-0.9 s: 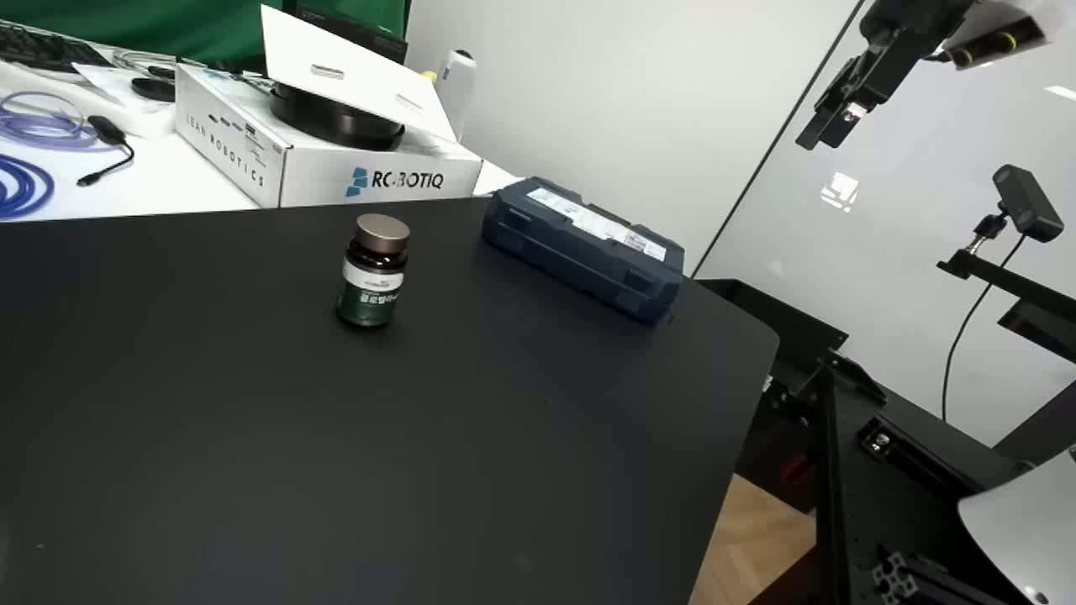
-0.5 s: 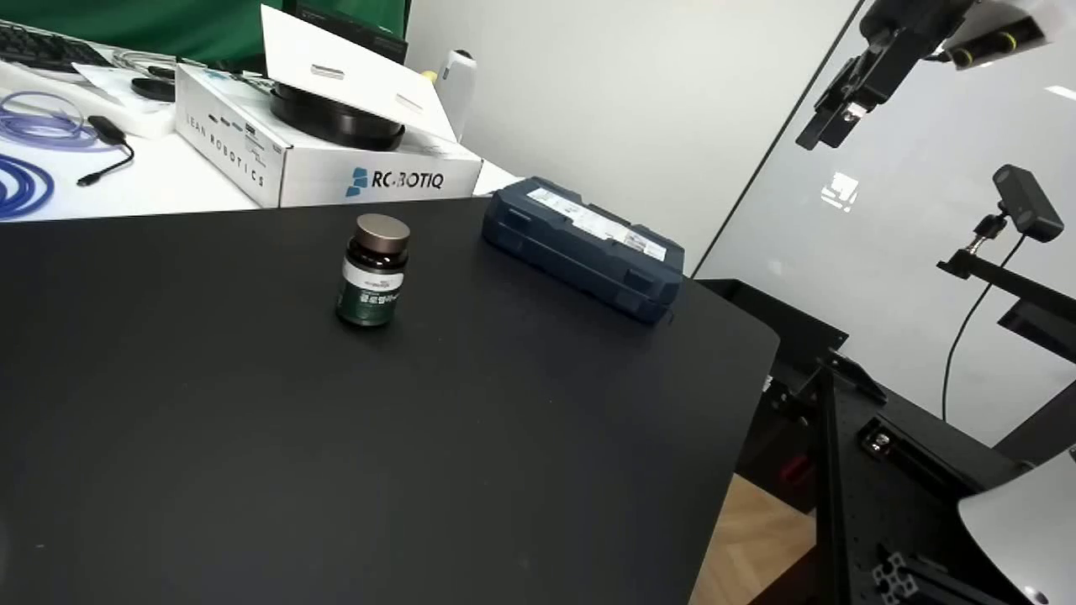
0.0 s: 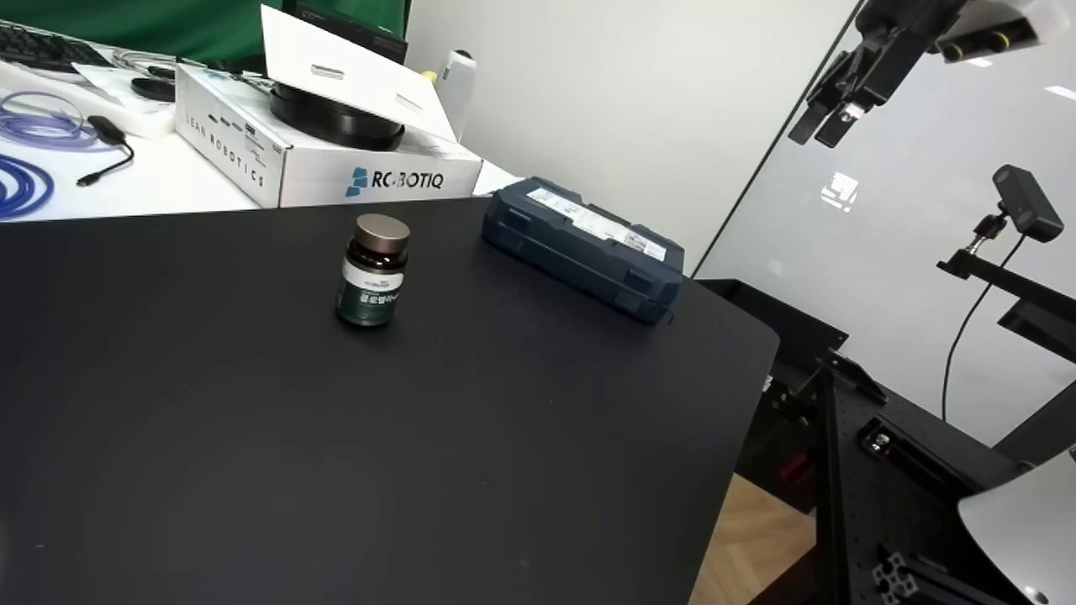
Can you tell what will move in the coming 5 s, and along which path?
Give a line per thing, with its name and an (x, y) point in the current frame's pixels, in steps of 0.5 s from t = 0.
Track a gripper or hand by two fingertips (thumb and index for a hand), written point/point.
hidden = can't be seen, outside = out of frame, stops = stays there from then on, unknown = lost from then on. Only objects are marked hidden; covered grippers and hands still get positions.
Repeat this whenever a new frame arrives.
gripper: (795, 140)/(820, 143) (698, 112)/(728, 136) (551, 105)/(576, 135) (464, 82)/(474, 107) (461, 81)/(470, 106) (422, 140)/(432, 170) (395, 178)/(405, 211) (374, 188)/(385, 225) (370, 192)/(381, 229) (372, 209)/(384, 247) (374, 227)/(383, 256)

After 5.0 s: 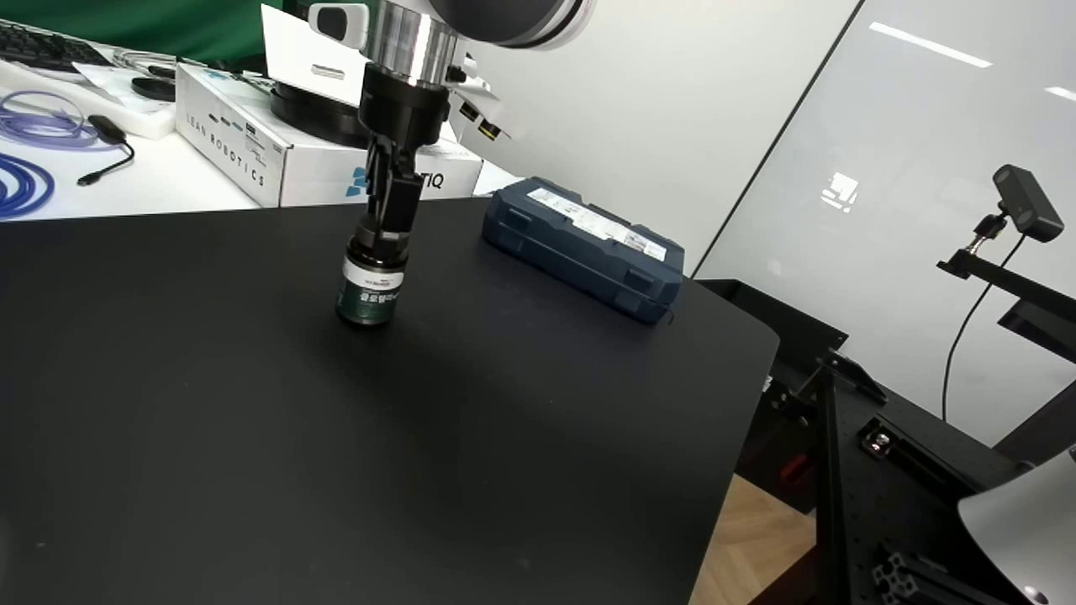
dark pill bottle with green label: (373, 271) (372, 265) (419, 268) (513, 237) (594, 212) (640, 188) (641, 168) (630, 161) (594, 160) (556, 173) (551, 171)
human hand: outside outside outside outside outside outside (1032, 341)/(1042, 350) (1021, 339)/(1035, 348) (1034, 350)/(1051, 368) (1036, 356)/(1043, 377) (1061, 356)/(1071, 368)
gripper: (374, 227)/(383, 256) (369, 225)/(377, 250) (409, 222)/(424, 248) (509, 192)/(529, 218) (607, 168)/(619, 187) (657, 158)/(662, 172) (649, 144)/(651, 154) (638, 139)/(638, 146) (603, 138)/(603, 146) (566, 151)/(566, 160) (563, 147)/(563, 158)

